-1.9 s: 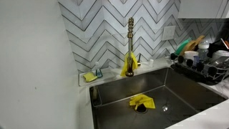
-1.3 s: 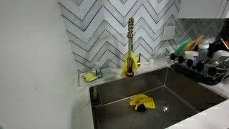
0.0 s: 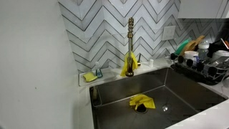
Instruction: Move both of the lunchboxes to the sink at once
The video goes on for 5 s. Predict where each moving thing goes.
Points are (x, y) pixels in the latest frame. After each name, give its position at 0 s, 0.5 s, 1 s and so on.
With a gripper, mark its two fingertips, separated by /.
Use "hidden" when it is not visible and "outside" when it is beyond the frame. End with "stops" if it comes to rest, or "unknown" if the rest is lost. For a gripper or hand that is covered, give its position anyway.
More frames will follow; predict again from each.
larger clear plastic lunchbox: hidden hidden hidden hidden hidden hidden hidden (219, 70) (217, 69) (196, 67) (180, 68)
smaller clear plastic lunchbox: hidden hidden hidden hidden hidden hidden hidden (222, 62) (220, 62) (199, 62) (182, 63)
gripper: outside outside outside outside outside outside outside outside outside (205, 61)/(205, 61) (176, 64)/(176, 64)

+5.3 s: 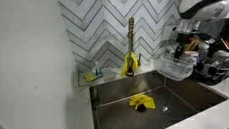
larger clear plastic lunchbox: (174, 69) (164, 73) (159, 77) (156, 82) (157, 88) (155, 92) (155, 92) (154, 96) (153, 99) (156, 101) (156, 101)
smaller clear plastic lunchbox: (176, 65) (166, 69) (162, 74) (159, 79) (159, 85) (157, 90) (157, 90) (155, 94) (155, 98) (156, 100) (156, 100)
gripper: (175, 64)/(175, 64) (169, 69)/(168, 69) (161, 72)/(161, 72) (165, 81)/(164, 80) (165, 85)/(164, 85) (163, 90)/(162, 90) (162, 90)/(162, 90) (163, 95)/(163, 95) (161, 93)/(158, 94) (162, 88)/(153, 90) (165, 84)/(154, 86)

